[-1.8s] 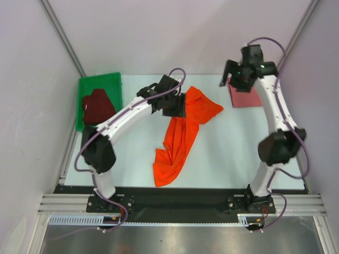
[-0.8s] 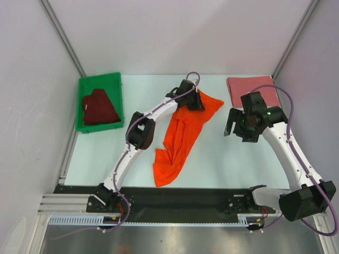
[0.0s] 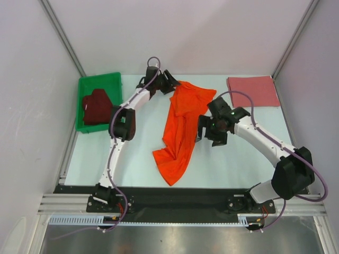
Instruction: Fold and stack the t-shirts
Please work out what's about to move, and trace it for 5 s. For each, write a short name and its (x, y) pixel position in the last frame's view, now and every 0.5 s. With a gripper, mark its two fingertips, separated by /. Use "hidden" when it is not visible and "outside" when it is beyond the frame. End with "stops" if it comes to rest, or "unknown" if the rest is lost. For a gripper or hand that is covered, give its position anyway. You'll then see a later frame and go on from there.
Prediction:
orange t-shirt: (183, 129) (183, 129) (183, 129) (183, 129) (183, 129) (183, 129) (184, 130) (185, 135) (185, 136) (186, 136) (185, 139)
robot's left gripper: (175, 89)/(181, 84) (149, 103)/(160, 102) (148, 145)/(159, 146) (149, 150)/(156, 151) (145, 148)/(153, 148) (141, 149)/(152, 149) (147, 151)/(158, 151) (147, 170)/(159, 168) (149, 177)/(158, 175) (157, 177)/(163, 176) (161, 181)/(161, 181)
robot's right gripper: (196, 142)/(212, 145) (184, 168)/(199, 172) (174, 173)/(188, 179) (170, 180)/(178, 186) (170, 181)/(175, 186) (172, 183)/(173, 184) (180, 184)/(180, 184) (192, 192)/(192, 192) (194, 190)/(194, 190) (197, 191)/(197, 191) (200, 191)/(200, 191)

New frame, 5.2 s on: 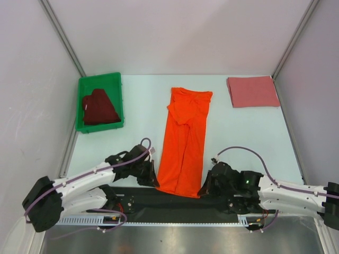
orange t-shirt: (185, 142) (183, 148) (182, 149) (183, 145) (183, 140) (184, 136) (185, 132) stops
robot's left gripper: (158, 186)/(158, 186) (153, 194)/(153, 194) (155, 161)/(163, 161) (178, 103)/(178, 103) (179, 107)/(179, 107) (177, 96)/(177, 96) (171, 88)/(173, 86) (159, 73)/(169, 69) (153, 144)/(162, 145) (153, 165)/(161, 165) (159, 165)/(164, 165)
robot's right gripper: (198, 195)/(198, 195) (197, 202)/(198, 203) (198, 152)/(213, 161) (203, 102)/(209, 104) (201, 108)/(207, 109) (197, 96)/(204, 97) (193, 88)/(205, 89) (198, 78)/(215, 79) (201, 142)/(214, 142) (205, 170)/(212, 173) (210, 171)/(215, 174)

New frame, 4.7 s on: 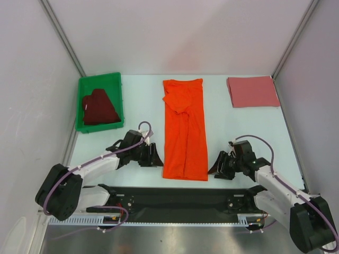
orange t-shirt: (185, 131) (185, 131) (185, 131) (185, 131) (184, 127) (183, 121) (183, 115) stops
robot's left gripper: (157, 165)/(163, 165) (161, 165)/(167, 165) (163, 168)/(167, 167) (165, 169)/(166, 169) (164, 170)/(164, 170) (167, 149)/(167, 149) (169, 126)/(169, 126) (166, 121)/(166, 121) (159, 122)/(165, 120) (165, 124)/(166, 124) (169, 132)/(171, 131)
robot's right gripper: (208, 173)/(214, 176) (208, 170)/(212, 173) (207, 170)/(210, 173) (205, 170)/(207, 172) (205, 172)/(205, 172) (201, 146)/(201, 146) (203, 126)/(203, 126) (201, 122)/(201, 122) (200, 117)/(206, 120) (197, 130)/(198, 130) (196, 133)/(201, 133)

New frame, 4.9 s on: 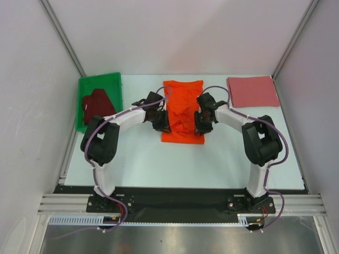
robot's left gripper: (169, 132)/(171, 132) (167, 128)/(169, 128) (168, 126)/(170, 126) (172, 128)/(174, 128) (172, 122)/(174, 122) (167, 109)/(169, 109) (176, 105)/(179, 105) (175, 110)/(177, 109) (166, 118)/(169, 118) (169, 133)/(170, 133) (161, 144)/(166, 142)
robot's right gripper: (196, 134)/(200, 134) (195, 126)/(200, 126) (192, 106)/(199, 107) (190, 120)/(196, 120) (190, 120)/(195, 121) (194, 109)/(200, 110) (192, 107)/(196, 109) (202, 109)/(202, 109) (204, 110)/(205, 111) (199, 136)/(199, 137) (202, 139)/(205, 141)

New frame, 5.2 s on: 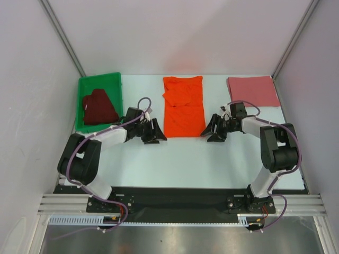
orange t-shirt: (184, 107) (184, 107) (184, 107) (184, 107) (184, 107) (184, 107) (183, 109) (181, 126) (180, 136) stops
robot's left gripper: (159, 142)/(166, 139) (158, 141)/(165, 136) (155, 141)/(163, 137) (158, 137)/(165, 131) (163, 137)/(170, 131) (165, 137)/(170, 133) (168, 136)/(168, 136) (162, 156)/(162, 156) (155, 178)/(155, 178) (156, 159)/(156, 159) (156, 132)/(156, 132)
robot's right gripper: (201, 135)/(207, 140) (202, 131)/(208, 137) (201, 130)/(206, 135) (203, 133)/(204, 134) (203, 134)/(203, 134) (203, 134)/(203, 134) (201, 134)/(201, 134) (203, 148)/(203, 148) (204, 175)/(204, 175) (201, 159)/(201, 159) (198, 130)/(198, 130)

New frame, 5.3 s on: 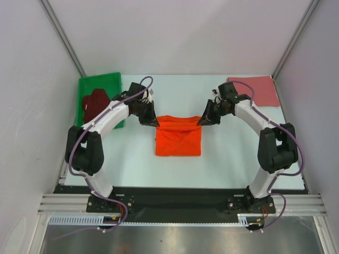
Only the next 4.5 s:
orange t-shirt: (179, 136) (179, 133) (179, 131) (179, 130) (179, 129) (179, 129) (181, 124) stops
robot's left gripper: (158, 126)/(158, 126) (160, 120)/(160, 120) (160, 114)/(162, 113) (154, 102)/(159, 101) (164, 125)/(165, 125) (171, 115)/(172, 115) (174, 107)/(176, 106) (162, 101)/(165, 100) (173, 109)/(176, 108) (170, 125)/(172, 124)
robot's right gripper: (198, 124)/(198, 124) (197, 120)/(197, 120) (198, 116)/(200, 117) (201, 107)/(206, 110) (181, 130)/(181, 130) (181, 121)/(181, 121) (190, 111)/(190, 111) (203, 107)/(203, 107) (198, 106)/(199, 106) (189, 137)/(189, 137)

